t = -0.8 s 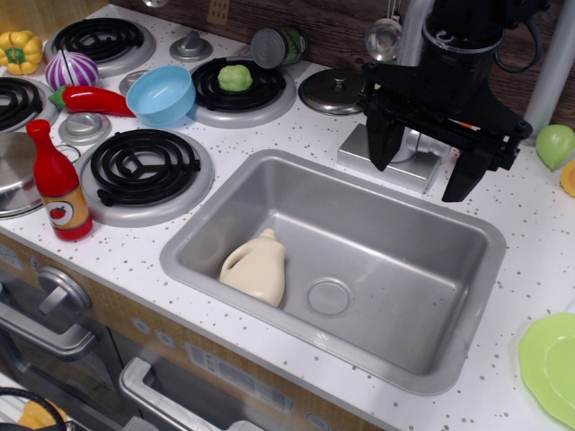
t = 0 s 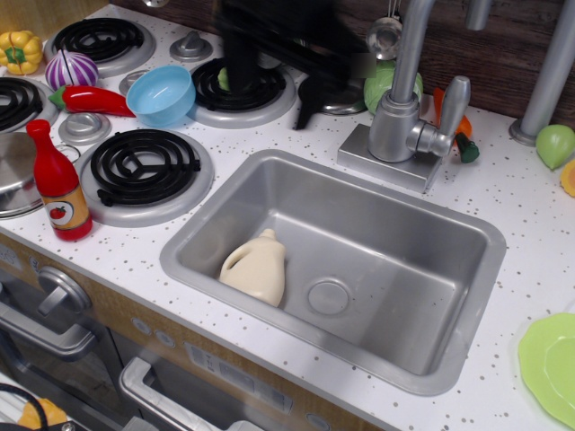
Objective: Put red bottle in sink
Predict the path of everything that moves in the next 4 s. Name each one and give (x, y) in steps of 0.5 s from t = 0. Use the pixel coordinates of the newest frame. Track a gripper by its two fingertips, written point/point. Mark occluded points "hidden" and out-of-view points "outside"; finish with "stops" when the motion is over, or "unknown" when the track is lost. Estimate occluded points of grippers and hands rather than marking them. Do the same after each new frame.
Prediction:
red ketchup bottle: (60, 187) (60, 187) (60, 187) (72, 177) (83, 167) (120, 168) (259, 215) (332, 256) (341, 284)
black gripper: (237, 95)/(299, 128) (124, 101)/(179, 133) (11, 106)/(59, 138) (33, 114)/(69, 138) (54, 121)/(79, 138) (100, 137)/(115, 147) (242, 182)/(261, 193) (315, 226)/(337, 237) (317, 248)/(349, 263)

